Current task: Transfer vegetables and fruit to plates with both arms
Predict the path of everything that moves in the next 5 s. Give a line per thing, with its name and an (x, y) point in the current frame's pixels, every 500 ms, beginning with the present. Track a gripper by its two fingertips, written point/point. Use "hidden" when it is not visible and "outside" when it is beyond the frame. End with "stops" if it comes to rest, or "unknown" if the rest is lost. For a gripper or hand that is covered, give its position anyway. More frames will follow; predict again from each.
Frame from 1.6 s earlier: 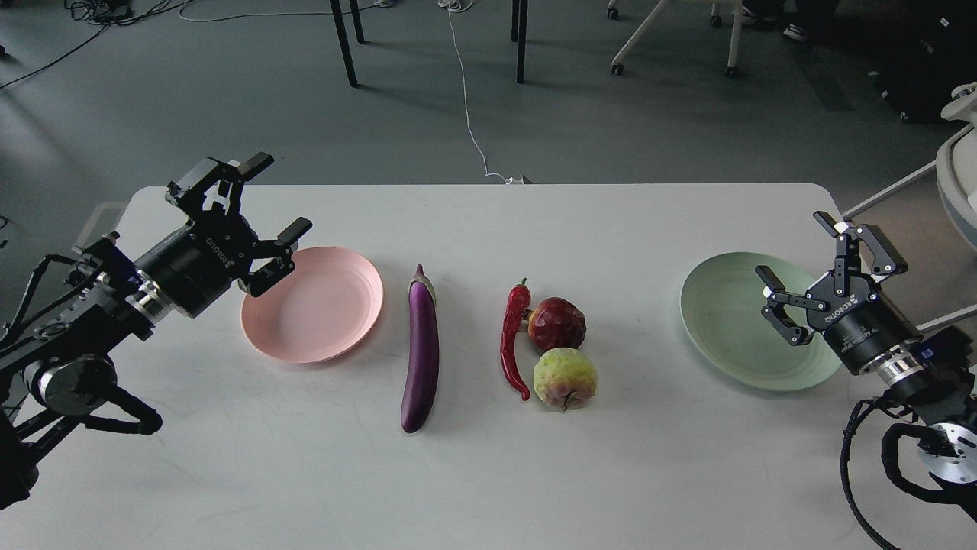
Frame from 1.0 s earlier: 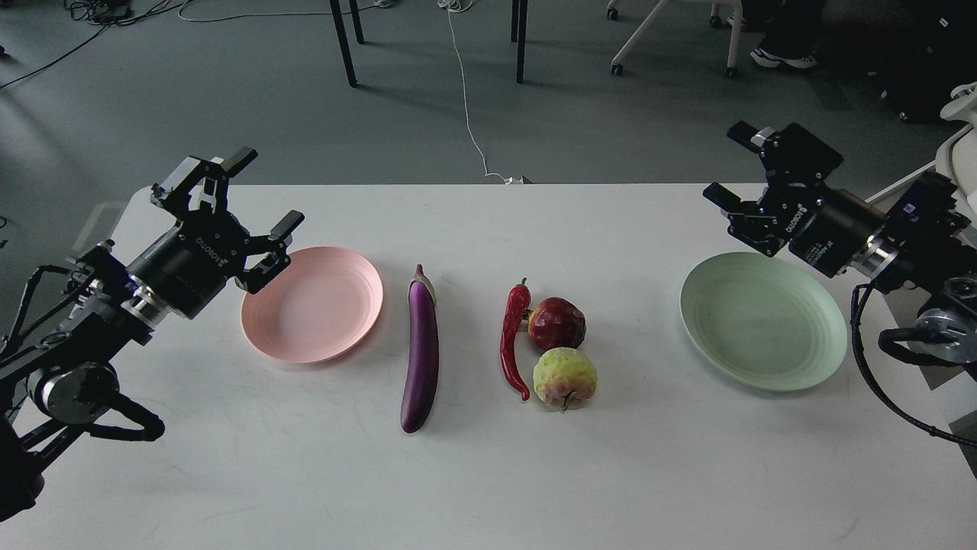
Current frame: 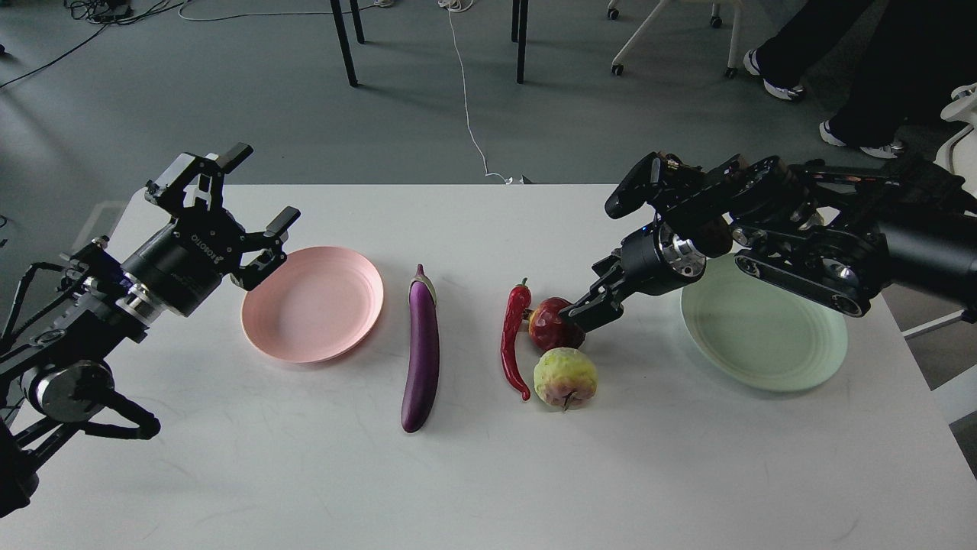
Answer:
dark red pomegranate: (557, 325) (556, 325) (556, 323) (615, 287) (687, 243) (752, 279) (759, 286) (765, 287) (765, 287) hidden (765, 287)
yellow-green peach: (565, 377) (565, 377) (565, 377) (565, 377) (565, 377) (565, 377) (565, 377) (565, 377) (565, 377) (565, 377) (584, 361)
robot's left gripper: (249, 152)/(297, 211) (238, 145)/(288, 205) (233, 140)/(284, 200) (221, 139)/(273, 199) (222, 142)/(274, 202) (228, 145)/(279, 205) (226, 146)/(276, 205) (226, 145)/(277, 205) (212, 151)/(262, 211) (202, 152)/(252, 213) (198, 153)/(249, 213)
robot's right gripper: (567, 319)/(598, 277) (544, 335)/(572, 297) (551, 331)/(573, 302) (557, 322)/(572, 303) (668, 235)/(687, 216) (763, 291)/(785, 272) (743, 295)/(782, 261) (626, 303)/(656, 259) (568, 380)/(590, 332) (547, 386)/(570, 344) (551, 375)/(561, 357)

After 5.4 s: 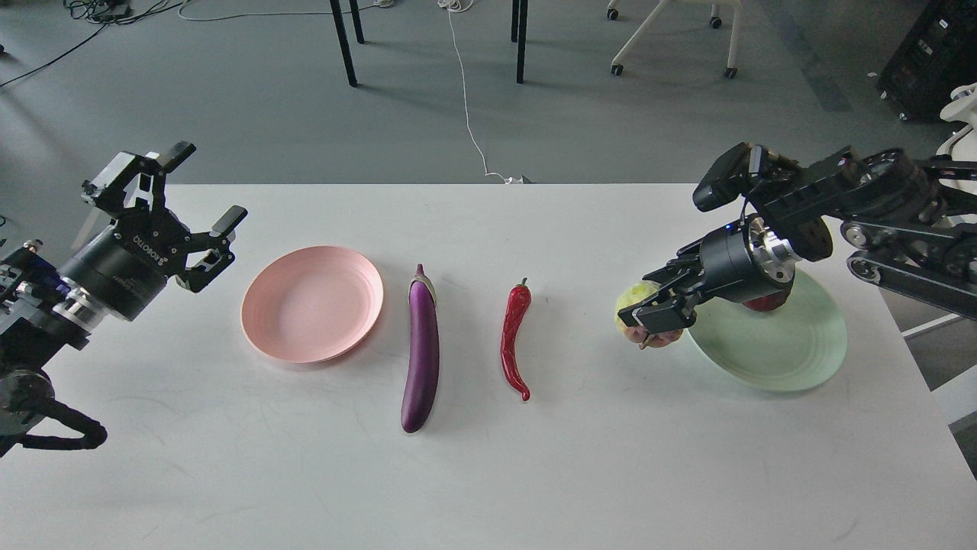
yellow-green peach: (649, 313) (748, 321) (740, 326) (734, 332) stops
robot's left gripper: (192, 150)/(244, 210) (199, 152)/(251, 213) (200, 154)/(252, 215) (188, 148)/(240, 209) (207, 145)/(250, 207) (371, 157)/(358, 183) (508, 266)/(466, 240) (522, 317)/(484, 282) (519, 325)/(484, 292) (508, 329)/(474, 299) (520, 314)/(485, 287)
robot's right gripper: (623, 316)/(636, 297) (725, 319)/(742, 303) (722, 327)/(758, 293) (628, 276)/(665, 249) (685, 125)/(668, 182) (786, 104)/(738, 161) (807, 111)/(758, 167) (816, 117)/(766, 172) (814, 122)/(765, 177) stops

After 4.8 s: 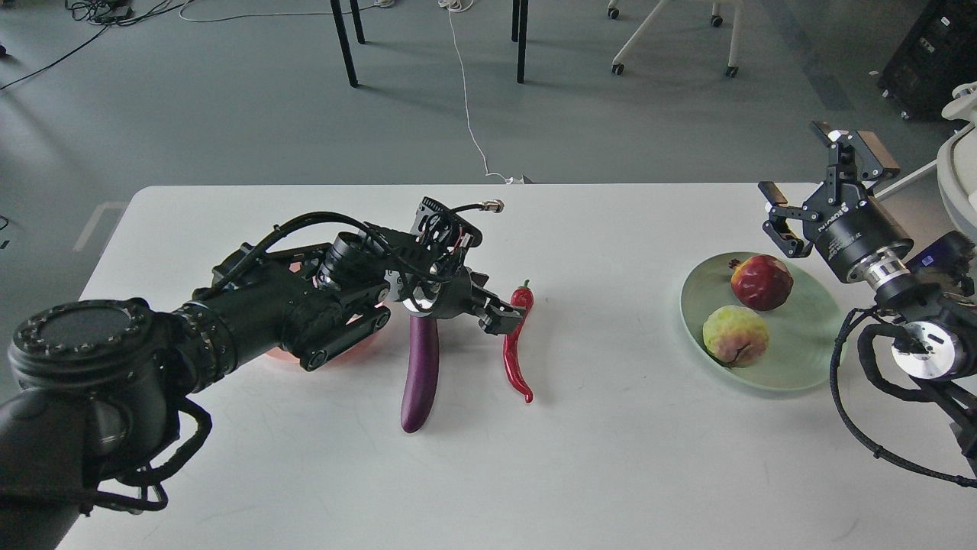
red chili pepper: (516, 341) (516, 341) (516, 341) (515, 339) (504, 327) (553, 294) (453, 306) (349, 319) (291, 309) stops
robot's left gripper: (518, 320)/(483, 291) (519, 319)/(484, 292) (514, 328)/(481, 303) (505, 324)/(492, 314) (500, 322)/(497, 320) (543, 279)/(539, 277) (463, 294)/(459, 291) (342, 307)/(336, 305) (308, 288)/(279, 281) (371, 272)/(334, 257) (442, 330)/(401, 315)
robot's right gripper: (813, 125)/(764, 179) (814, 129)/(765, 183) (817, 135)/(769, 189) (818, 138)/(770, 192) (818, 138)/(771, 192) (818, 139)/(770, 192) (815, 139)/(768, 193) (814, 140)/(766, 193) (812, 142)/(765, 196) (812, 143)/(764, 196) (815, 152)/(769, 206)

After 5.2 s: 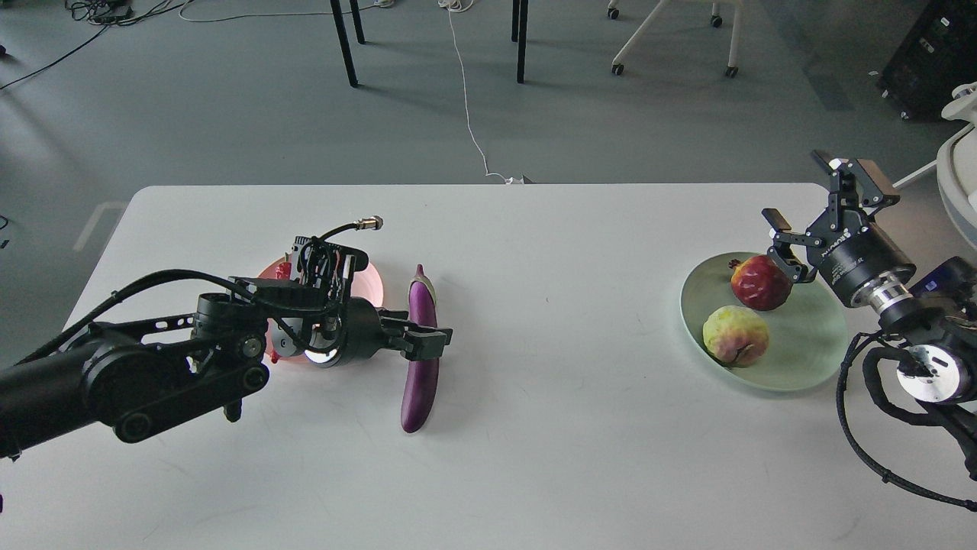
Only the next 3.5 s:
purple eggplant: (421, 350) (421, 350) (419, 344) (387, 318) (345, 293) (349, 300) stops
robot's left gripper: (448, 340)/(407, 326) (437, 360)/(396, 347) (427, 366)/(414, 362) (402, 322)/(393, 320) (354, 310)/(324, 310) (344, 289)/(293, 289) (344, 149)/(320, 190) (285, 90)/(322, 151)
robot's right gripper: (815, 154)/(768, 206) (816, 160)/(769, 213) (815, 161)/(769, 213) (814, 161)/(768, 214) (810, 162)/(764, 215) (814, 160)/(768, 213) (794, 128)/(745, 183) (737, 90)/(685, 148)

